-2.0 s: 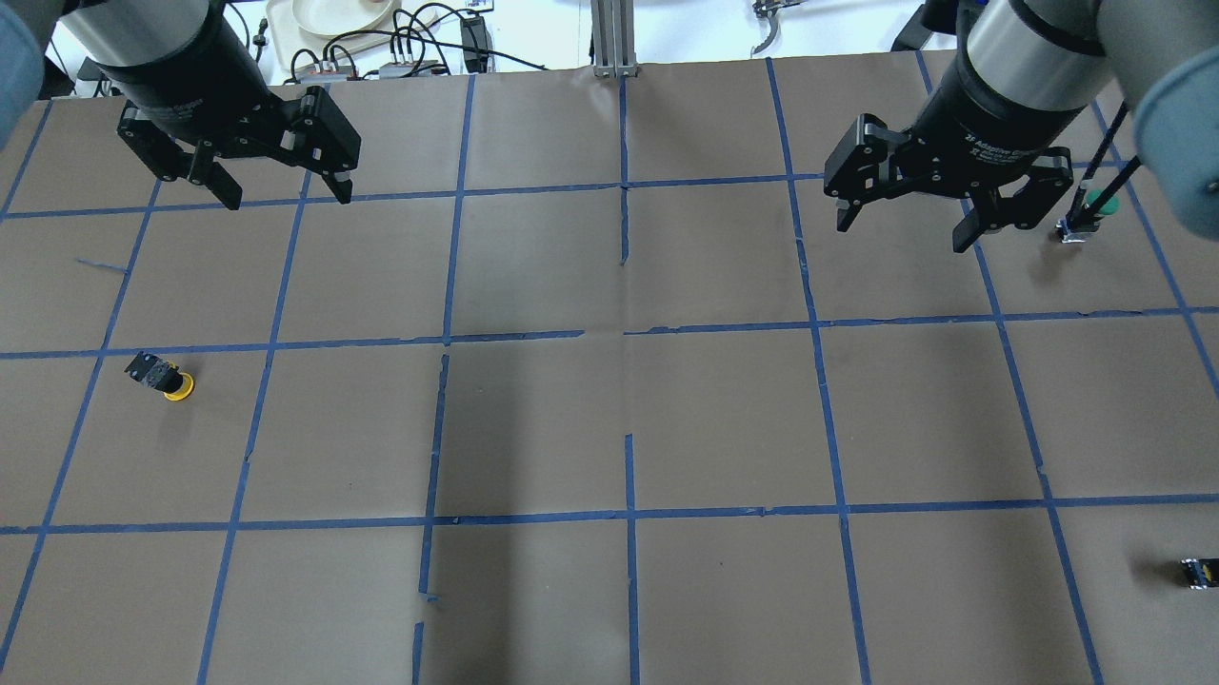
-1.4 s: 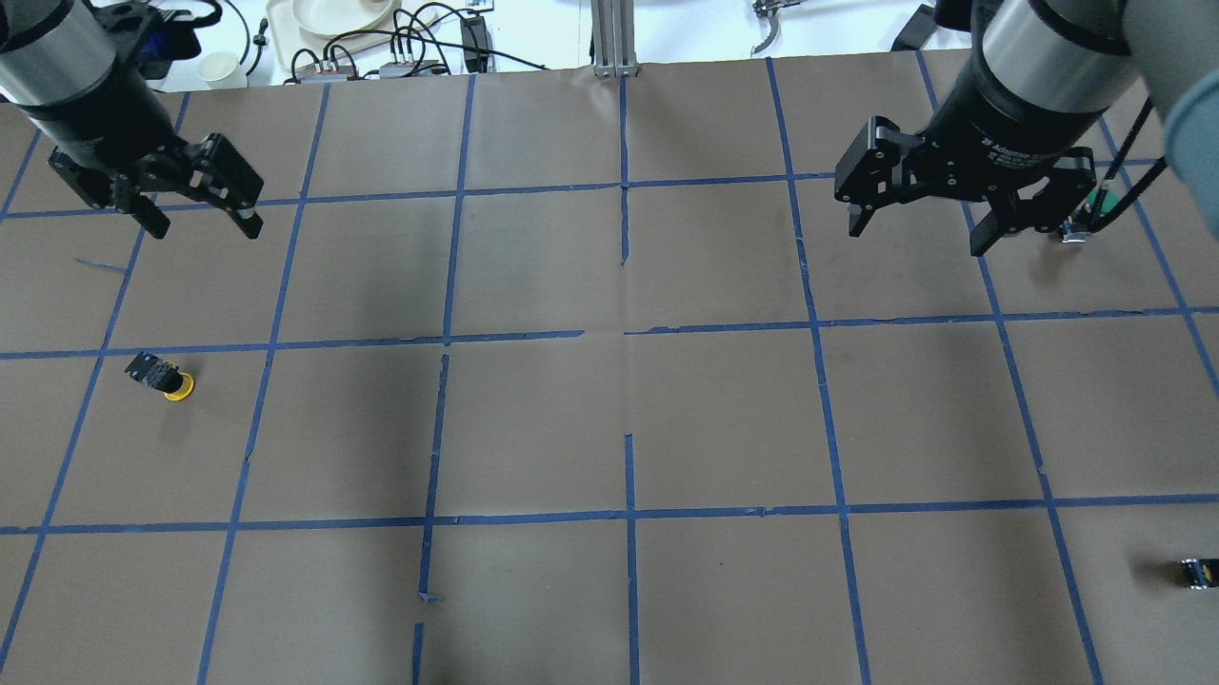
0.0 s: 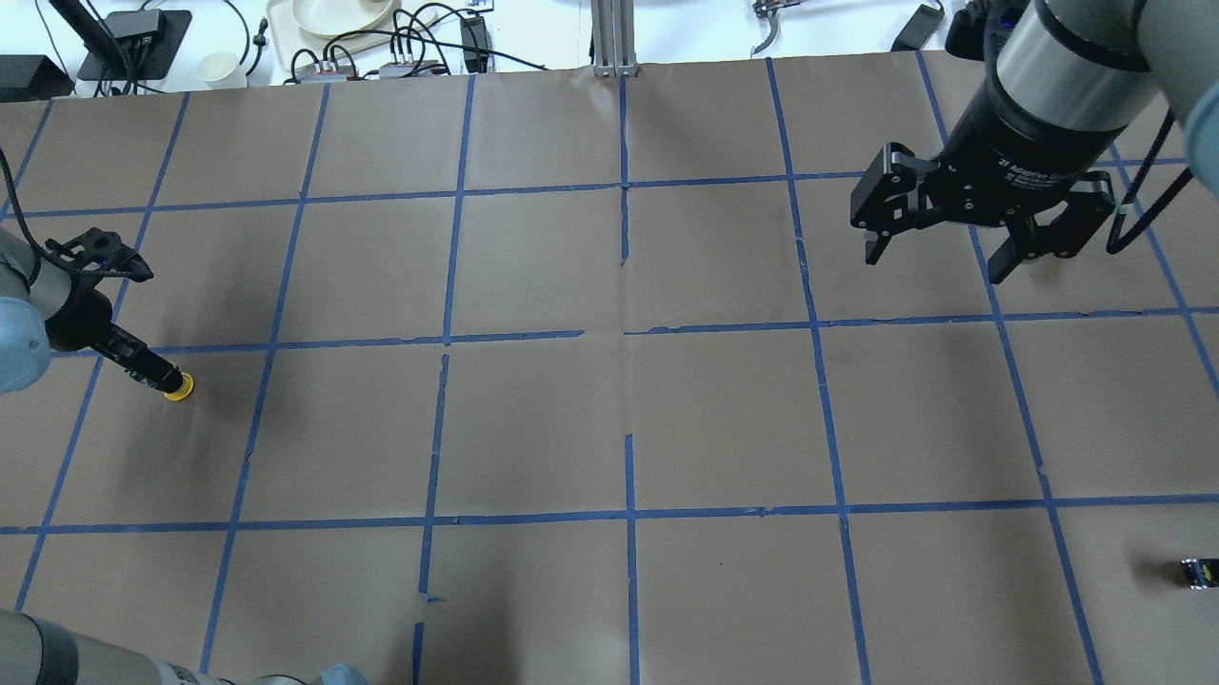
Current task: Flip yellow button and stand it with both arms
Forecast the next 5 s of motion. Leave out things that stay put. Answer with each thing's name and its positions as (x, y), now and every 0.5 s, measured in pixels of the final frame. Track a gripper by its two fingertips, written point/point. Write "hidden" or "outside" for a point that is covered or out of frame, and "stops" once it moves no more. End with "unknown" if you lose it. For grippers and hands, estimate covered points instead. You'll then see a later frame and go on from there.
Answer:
yellow push button: (162, 377) (203, 363) (243, 350) (303, 329) (478, 259) (541, 211) (603, 163) (657, 122) stops
robot's left gripper: (124, 346)/(170, 375) (137, 358)/(158, 373) (147, 350)/(163, 361) (269, 318)/(284, 319) (439, 257)/(454, 244) (593, 209)/(602, 182) (625, 152)/(626, 117) (629, 142)/(628, 107) stops
robot's right gripper: (875, 257)/(987, 275) (876, 256)/(987, 273) (876, 261)/(987, 277) (875, 261)/(986, 277) (875, 261)/(985, 278) (857, 219)/(948, 263) (818, 121)/(877, 209) (768, 34)/(796, 156) (735, 22)/(749, 151) (702, 58)/(717, 183) (700, 54)/(713, 180)

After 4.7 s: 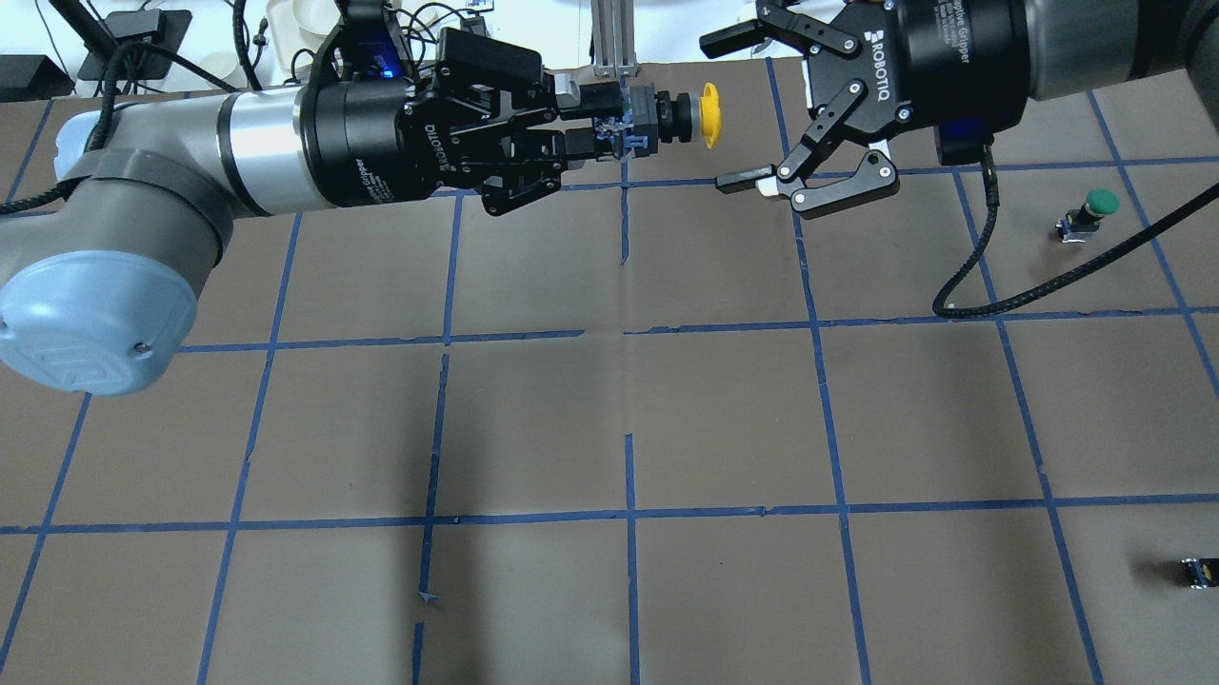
yellow push button: (657, 118) (657, 118) (659, 116) (659, 115) (692, 96) (792, 109) (899, 203) (1013, 296) (1117, 326) (1135, 343) (1131, 354)
robot's left gripper: (629, 139)/(628, 104) (629, 138)/(628, 103) (629, 137)/(628, 101) (628, 141)/(628, 102) (609, 172)/(608, 80) (561, 214)/(586, 142) (432, 223)/(493, 190) (264, 217)/(355, 216) (229, 205)/(326, 208) (251, 209)/(347, 209) (252, 214)/(347, 212)
robot's right gripper: (701, 56)/(714, 181) (698, 60)/(710, 180) (689, 86)/(696, 160) (689, 94)/(694, 152) (711, 81)/(716, 138) (839, 54)/(841, 108) (906, 178)/(928, 216) (1012, 270)/(1047, 283) (1112, 300)/(1148, 297) (1132, 321)/(1165, 315) (1124, 332)/(1157, 326)

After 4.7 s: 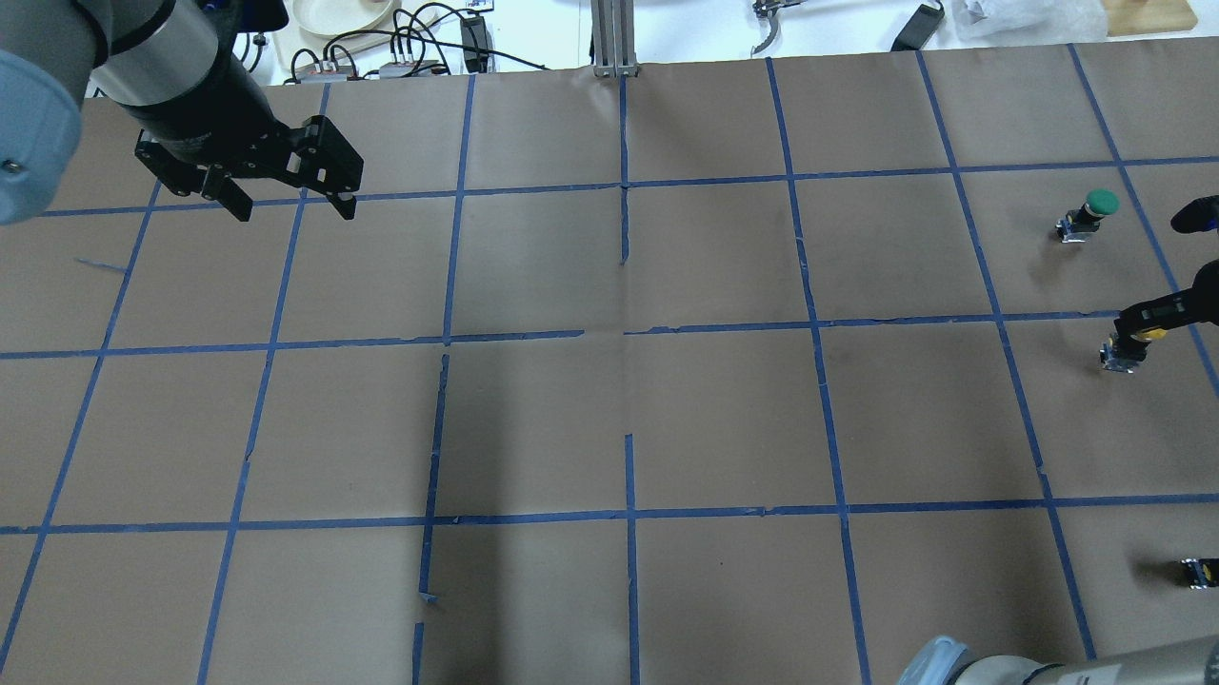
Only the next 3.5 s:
robot's right gripper: (1125, 326)/(1157, 320) (1126, 335)/(1159, 330) (1116, 343)/(1173, 335) (1151, 323)/outside (1143, 272)/outside (979, 301)/(1096, 315) (924, 326)/(1043, 337) (928, 327)/(1047, 338)

